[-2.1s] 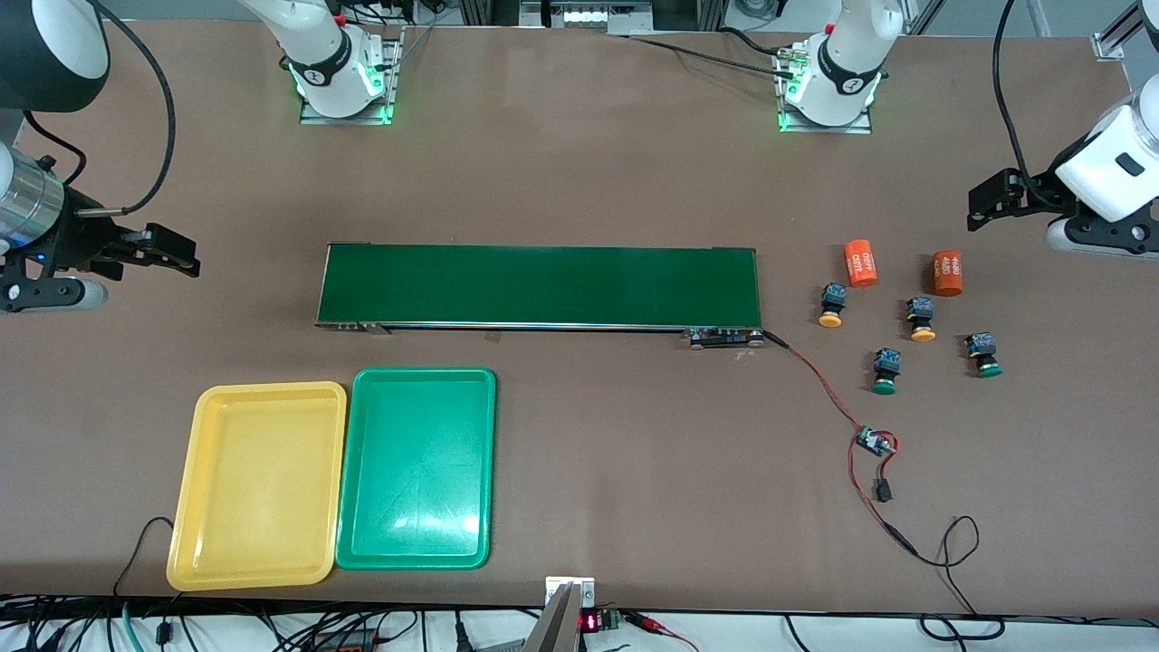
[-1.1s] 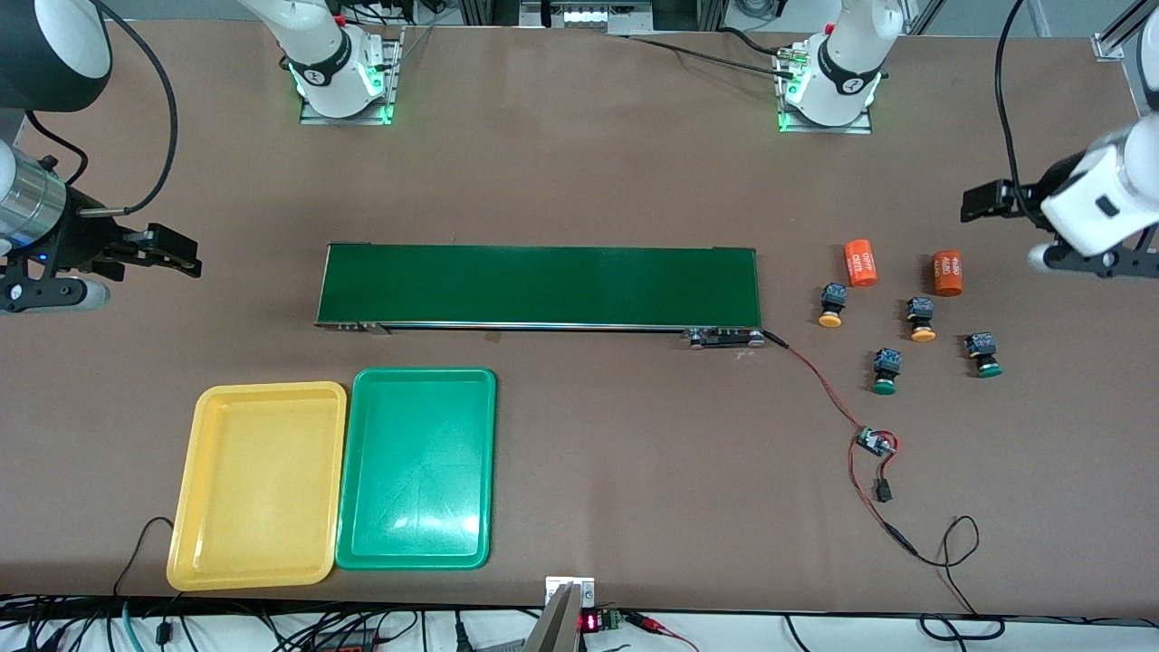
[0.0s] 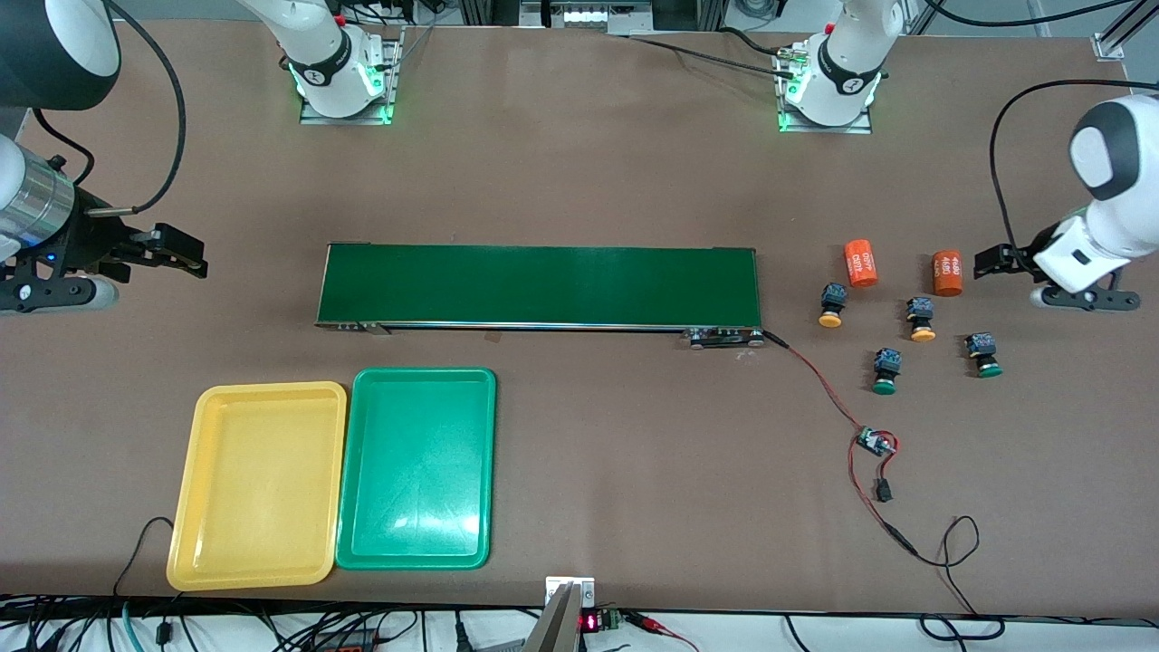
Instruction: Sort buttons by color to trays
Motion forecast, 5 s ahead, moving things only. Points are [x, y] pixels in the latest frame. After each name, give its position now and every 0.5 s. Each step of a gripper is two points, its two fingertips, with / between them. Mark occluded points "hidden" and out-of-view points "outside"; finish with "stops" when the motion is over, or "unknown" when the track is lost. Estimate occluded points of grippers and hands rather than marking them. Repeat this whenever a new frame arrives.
orange cylinder: [947, 273] [947, 273] [947, 273] [943, 271] [928, 262] [874, 258] [777, 267] [724, 279] [718, 287] [713, 290] [702, 281]
robot's left gripper: [977, 274]/[1031, 278] [950, 265]/[999, 271] [930, 273]/[973, 280] [934, 269]/[956, 274] [952, 259]/[975, 272] [873, 234]/[885, 258] [768, 254]/[774, 280] [727, 271]/[728, 296] [728, 273]/[729, 304] [738, 265]/[743, 312] [771, 273]/[804, 317]
robot's right gripper: [131, 276]/[201, 272] [141, 277]/[211, 271] [145, 279]/[215, 273] [152, 283]/[221, 277] [154, 284]/[223, 278] [158, 287]/[226, 281] stops

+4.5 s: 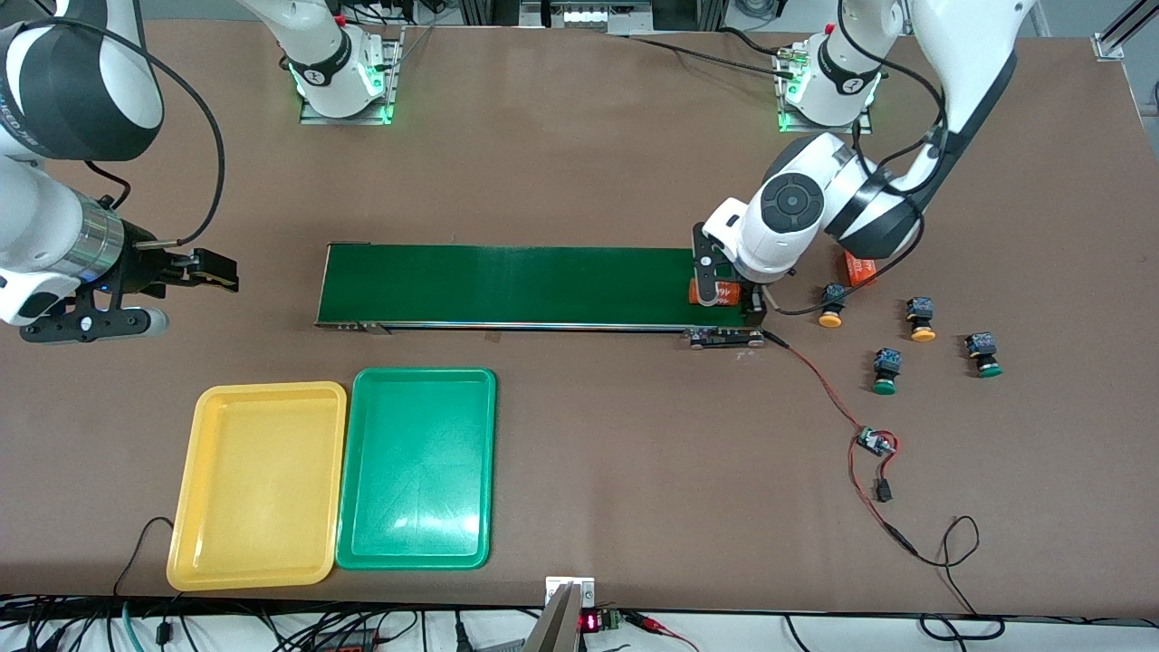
orange cylinder: [713, 290] [702, 281] [690, 277] [679, 278] [668, 282] [657, 283] [645, 283] [633, 283] [622, 283] [610, 282] [598, 281]
green push button: [886, 371] [886, 371] [886, 371] [886, 371] [886, 371] [886, 371] [886, 371] [872, 361] [821, 334] [746, 305] [707, 289]
robot's left gripper: [738, 265]/[743, 312] [771, 273]/[804, 317] [825, 319]/[880, 342] [896, 366]/[953, 374] [866, 369]/[914, 375] [862, 366]/[908, 373] [864, 363]/[904, 368] [868, 365]/[889, 368] [813, 324]/[835, 327] [725, 295]/[747, 296] [698, 281]/[719, 280]
robot's right gripper: [166, 291]/[233, 286] [161, 291]/[227, 286] [137, 290]/[205, 287] [83, 287]/[155, 288] [80, 287]/[153, 289] [100, 285]/[172, 291] [90, 281]/[163, 289] [52, 236]/[130, 245] [59, 256]/[135, 267] [113, 314]/[181, 323] [137, 319]/[203, 327]

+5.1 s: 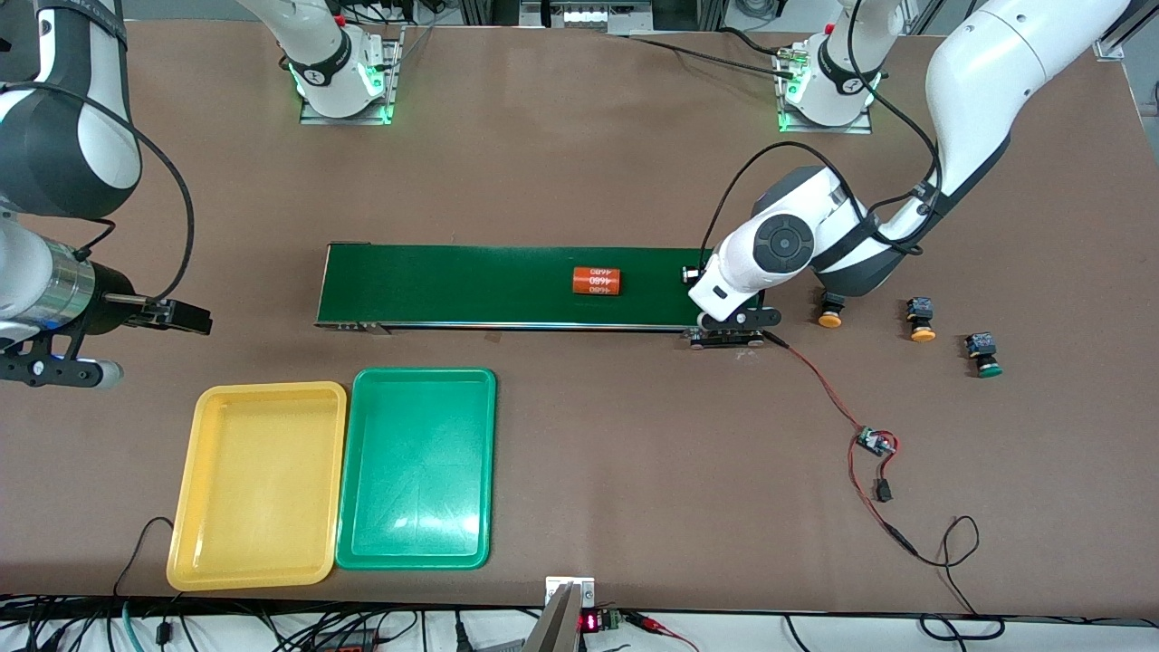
orange cylinder: [596, 281] [584, 281] [574, 281] [563, 281] [552, 281] [541, 281] [530, 281] [519, 281] [509, 281] [499, 280] [488, 279]
green push button: [706, 288] [699, 286] [688, 286] [677, 286] [666, 286] [656, 286] [646, 286] [634, 286] [623, 286] [613, 286] [603, 286]
green push button: [983, 355] [983, 355] [983, 355] [983, 355] [983, 355] [983, 355] [980, 353] [933, 338] [820, 312] [745, 297] [708, 290]
robot's left gripper: [697, 279]/[719, 278] [697, 292]/[743, 286] [804, 330]/[858, 320] [923, 350]/[977, 341] [962, 361]/[1014, 358] [953, 352]/[999, 351] [964, 346]/[986, 348] [931, 334]/[954, 339] [804, 300]/[825, 307] [697, 279]/[718, 284] [684, 279]/[722, 286]
robot's right gripper: [140, 320]/[206, 327] [147, 327]/[212, 329] [157, 328]/[222, 328] stops

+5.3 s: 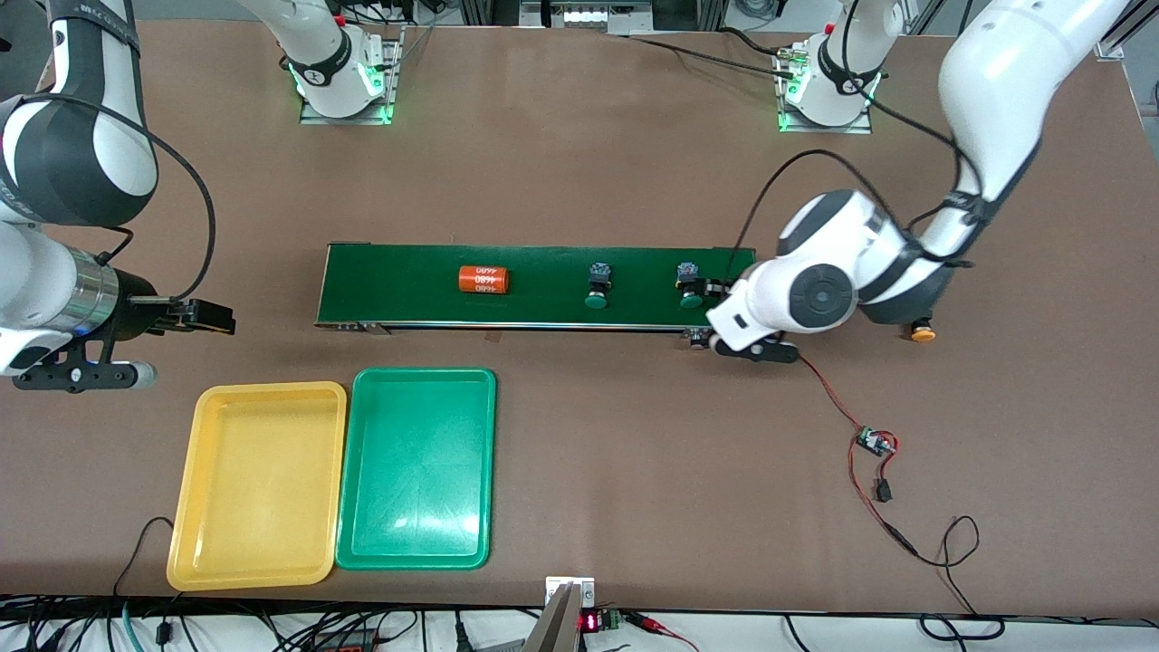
orange cylinder: [482, 279] [471, 279] [460, 279] [449, 279] [438, 279] [428, 279] [416, 279] [406, 279] [394, 278] [383, 277] [372, 277]
orange cylinder: hidden [860, 263] [860, 263] [860, 263] [860, 263] [857, 264] [861, 261] [847, 271] [779, 277] [728, 280] [708, 282]
green push button: [598, 286] [587, 286] [576, 284] [565, 284] [554, 284] [542, 284] [532, 284] [520, 284] [509, 284] [499, 284] [488, 284]
green push button: [688, 286] [676, 284] [666, 284] [655, 284] [644, 284] [632, 284] [622, 284] [612, 284] [600, 284] [589, 284] [578, 283]
robot's left gripper: [709, 287]/[760, 293] [805, 323]/[861, 324] [868, 314]/[925, 319] [862, 287]/[913, 291] [838, 265]/[883, 266] [835, 260]/[871, 261] [846, 259]/[870, 260] [847, 268]/[873, 270] [747, 263]/[772, 271] [717, 265]/[733, 286] [701, 271]/[707, 295]
robot's right gripper: [166, 328]/[230, 328] [166, 328]/[230, 328] [187, 327]/[248, 326] [223, 314]/[280, 312] [272, 275]/[324, 278] [367, 256]/[418, 263] [413, 253]/[463, 257] [448, 259]/[498, 259] [449, 264]/[499, 266] [438, 275]/[487, 279] [438, 281]/[486, 286]

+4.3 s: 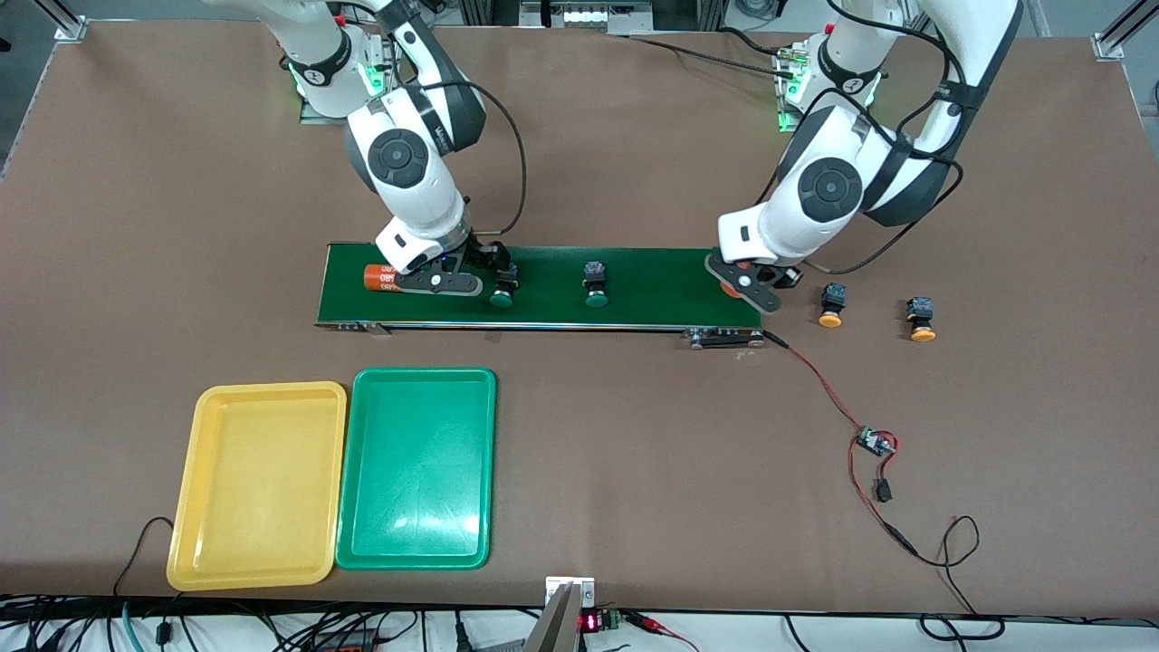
orange cylinder: [388, 277] [377, 277] [366, 277] [356, 277] [346, 276] [336, 275] [327, 274] hidden [275, 277] stops
orange cylinder: [737, 279] [717, 281] [697, 282] [677, 284] [665, 284] [653, 284] [642, 284] [632, 284] [622, 284] [612, 284] [603, 284]
green push button: [503, 284] [493, 284] [482, 284] [471, 284] [443, 310] [414, 336] [385, 363] [380, 426] [394, 437] stops
green push button: [594, 284] [583, 284] [573, 283] [562, 283] [551, 283] [541, 283] [530, 283] [520, 283] [510, 283] [498, 283] [489, 283]
yellow push button: [831, 304] [831, 304] [831, 304] [831, 304] [831, 304] [831, 304] [831, 304] [831, 304] [843, 299] [759, 283] [706, 284]
robot's left gripper: [735, 262]/[757, 278] [704, 272]/[713, 296] [698, 264]/[706, 301] [748, 267]/[772, 313] [832, 291]/[879, 319] [821, 286]/[869, 300] [815, 289]/[859, 301] [817, 291]/[846, 299] [835, 286]/[855, 291] [761, 276]/[782, 280] [694, 275]/[714, 276]
robot's right gripper: [445, 270]/[494, 273] [436, 278]/[484, 282] [440, 283]/[488, 288] [441, 284]/[488, 290] [447, 289]/[477, 294] [438, 302]/[459, 306] [381, 363]/[404, 365] [367, 437]/[390, 438] [375, 445]/[406, 446] [367, 440]/[418, 442] [377, 367]/[430, 371]

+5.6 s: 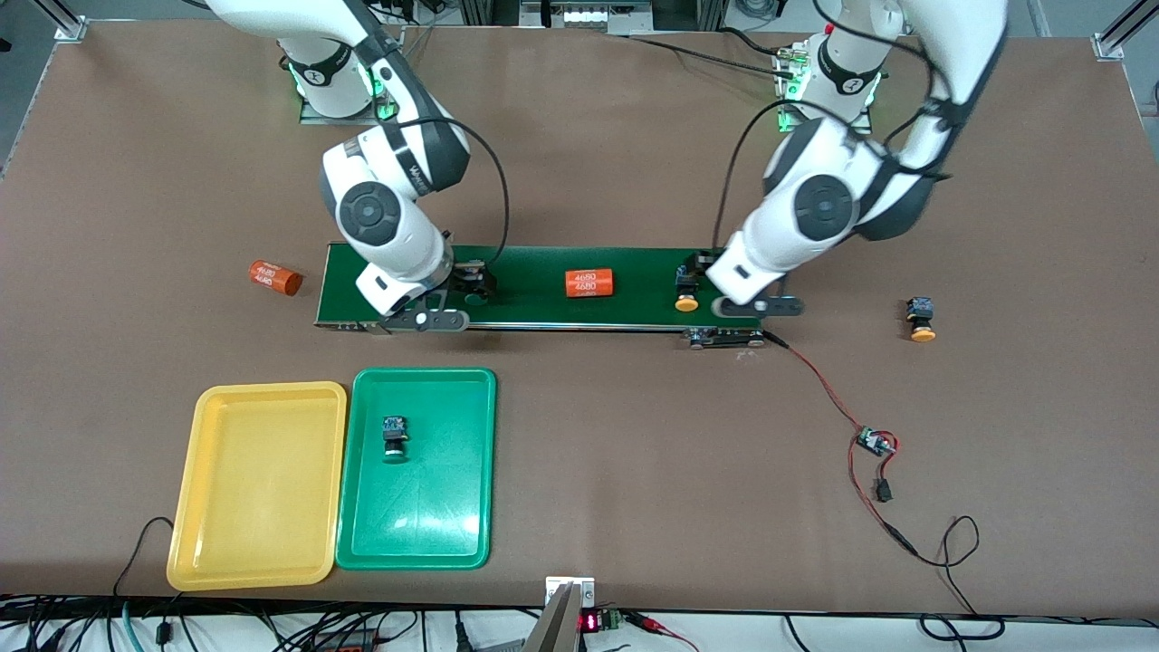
orange cylinder: [589, 283] [579, 277] [567, 279] [557, 279] [547, 279] [537, 279] [526, 279] [515, 279] [505, 279] [494, 279] [487, 279]
green push button: [474, 283] [464, 283] [452, 283] [437, 289] [403, 336] [392, 374] [416, 397] [433, 413] stops
yellow push button: [686, 288] [676, 288] [664, 288] [654, 288] [645, 288] [635, 288] [624, 288] [613, 288] [603, 287] [593, 286] [587, 286]
yellow push button: [920, 319] hidden [920, 319] [920, 319] [913, 313] [897, 307] [869, 300] [816, 292] [730, 287] [703, 288] [697, 288]
robot's left gripper: [696, 274]/[745, 274] [827, 306]/[874, 290] [893, 304]/[943, 299] [892, 305]/[940, 307] [889, 298]/[924, 304] [900, 301]/[920, 304] [909, 299]/[930, 303] [807, 282]/[827, 289] [714, 261]/[733, 269] [692, 263]/[719, 275] [745, 255]/[798, 270]
robot's right gripper: [431, 294]/[481, 295] [435, 285]/[483, 281] [434, 287]/[463, 286] [427, 295]/[448, 295] [377, 344]/[400, 344] [390, 399]/[412, 399] [413, 421]/[442, 420] [391, 418]/[441, 417] [363, 366]/[418, 367] [356, 292]/[409, 299] [415, 281]/[466, 284]

